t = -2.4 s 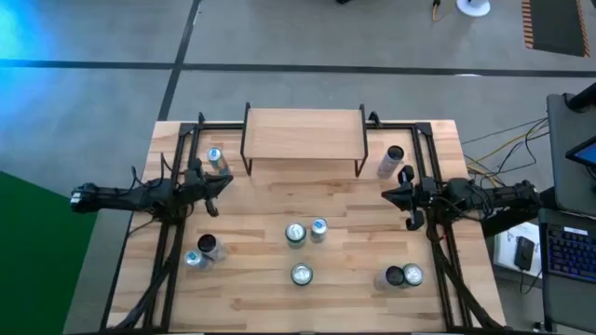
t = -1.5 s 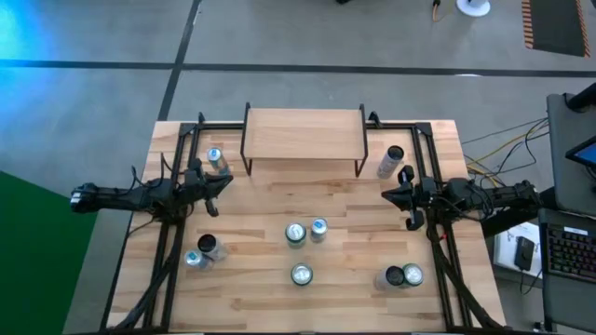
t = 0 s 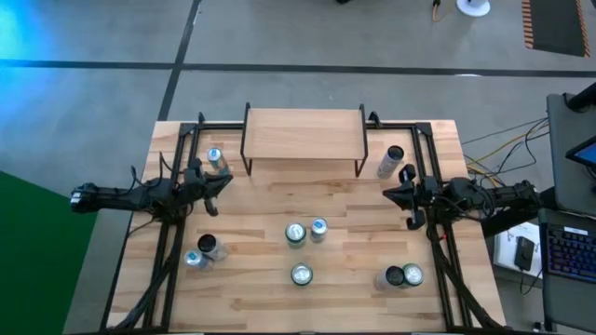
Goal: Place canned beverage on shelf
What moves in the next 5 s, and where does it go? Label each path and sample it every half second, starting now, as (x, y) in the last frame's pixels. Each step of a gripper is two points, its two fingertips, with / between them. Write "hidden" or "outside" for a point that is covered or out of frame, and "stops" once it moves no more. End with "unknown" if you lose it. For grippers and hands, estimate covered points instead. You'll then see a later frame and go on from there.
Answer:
robot's left gripper: (232, 176)/(232, 176) (235, 183)/(235, 183) (234, 176)/(236, 180) (231, 156)/(238, 165) (227, 151)/(235, 160) (227, 160)/(235, 167) (226, 169)/(232, 177) (212, 172)/(218, 181) (211, 174)/(218, 183) (212, 175)/(218, 184) (215, 178)/(221, 187)
robot's right gripper: (380, 195)/(380, 195) (376, 182)/(376, 182) (376, 180)/(377, 178) (385, 165)/(398, 151) (390, 160)/(408, 145) (394, 154)/(414, 141) (392, 153)/(411, 143) (383, 157)/(401, 147) (382, 160)/(399, 150) (382, 163)/(399, 153) (385, 162)/(397, 154)

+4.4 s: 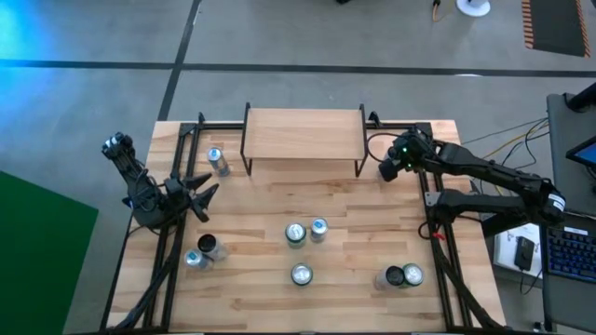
tall silver can with black lid: (390, 162) (390, 162) (387, 160) (382, 140) (371, 126) (361, 112) (352, 103) stops
robot's left gripper: (211, 175)/(218, 184) (214, 178)/(221, 187) (218, 179)/(225, 187) (222, 168)/(229, 177) (219, 157)/(228, 166) (218, 153)/(227, 162) (215, 152)/(225, 160) (214, 151)/(225, 159) (215, 152)/(225, 160) (231, 171)/(237, 185) (258, 196)/(260, 211)
robot's right gripper: (382, 163)/(399, 153) (384, 162)/(397, 154) (384, 159)/(394, 152) (381, 138)/(392, 129) (373, 103)/(385, 94) (358, 94)/(369, 86) (351, 98)/(361, 89) (345, 100)/(354, 91) (346, 98)/(359, 86) (367, 101)/(380, 88) (369, 144)/(379, 131)

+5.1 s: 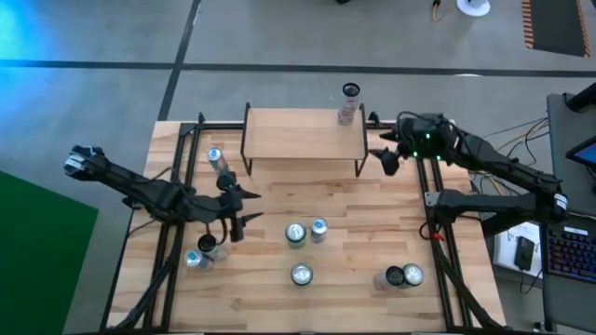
tall silver can with black lid: (389, 278) (389, 278) (389, 278) (389, 278) (389, 278) (389, 278) (389, 278) (389, 272) (388, 266) (386, 255) (377, 219)
robot's left gripper: (261, 196)/(264, 211) (268, 191)/(272, 205) (270, 178)/(275, 192) (270, 186)/(274, 200) (270, 187)/(274, 201) (270, 188)/(274, 202) (274, 193)/(277, 207) stops
robot's right gripper: (369, 150)/(378, 137) (368, 179)/(375, 165) (375, 211)/(383, 198) (392, 258)/(394, 238) (395, 287)/(398, 265) (390, 284)/(398, 264) (390, 287)/(398, 267) (390, 286)/(398, 266) (391, 279)/(397, 263) (387, 262)/(393, 246) (378, 223)/(386, 209)

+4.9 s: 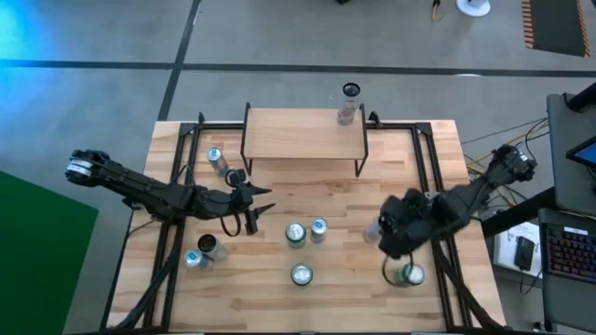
tall silver can with black lid: (380, 228) (364, 183) (355, 147) (348, 125) stops
robot's right gripper: (381, 232)/(389, 218) (367, 185)/(377, 172) (356, 140)/(366, 128) (349, 128)/(358, 116) (350, 124)/(359, 112) (345, 123)/(356, 109) (351, 118)/(362, 104) (355, 118)/(368, 104) (356, 154)/(367, 141) (349, 183)/(354, 171) (342, 201)/(346, 189)

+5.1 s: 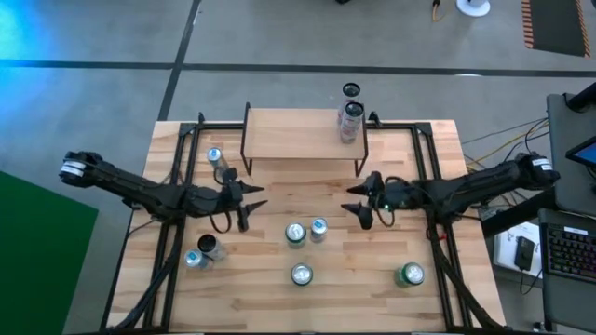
tall silver can with black lid: (212, 248) (212, 248) (212, 248) (212, 248) (210, 248) (210, 244) (223, 233) (254, 214) (284, 203) (297, 196) (314, 183)
robot's left gripper: (264, 189)/(267, 199) (240, 208)/(241, 218) (227, 219)/(231, 232) (217, 234)/(222, 254) (207, 236)/(210, 256) (207, 236)/(210, 251) (218, 225)/(221, 241) (252, 202)/(253, 220) (279, 196)/(276, 214) (292, 190)/(289, 207) (295, 188)/(292, 207)
robot's right gripper: (341, 204)/(346, 191) (329, 216)/(332, 201) (330, 220)/(330, 204) (330, 220)/(330, 204) (330, 220)/(330, 204) (330, 221)/(331, 205) (330, 221)/(331, 205) (322, 217)/(322, 198) (316, 212)/(316, 190) (294, 213)/(296, 189) (291, 209)/(292, 192)

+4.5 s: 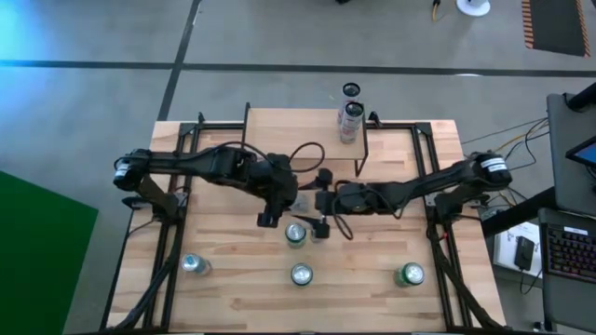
tall silver can with black lid: (297, 196) (314, 183) (331, 171) (342, 159) (346, 150) (350, 141) stops
robot's left gripper: (292, 190)/(289, 207) (295, 188)/(292, 207) (289, 172)/(288, 196) (288, 167)/(290, 187) (279, 171)/(282, 190) (278, 172)/(281, 190) (273, 167)/(279, 184) (261, 181)/(267, 193) (251, 184)/(257, 193) (230, 163)/(242, 172) (206, 155)/(224, 163)
robot's right gripper: (294, 213)/(296, 189) (291, 209)/(292, 192) (315, 191)/(317, 175) (342, 153)/(348, 139) (344, 141)/(350, 129) (343, 140)/(349, 128) (342, 143)/(350, 127) (351, 146)/(359, 130) (366, 150)/(376, 138) (361, 163)/(368, 150) (362, 162)/(369, 148)

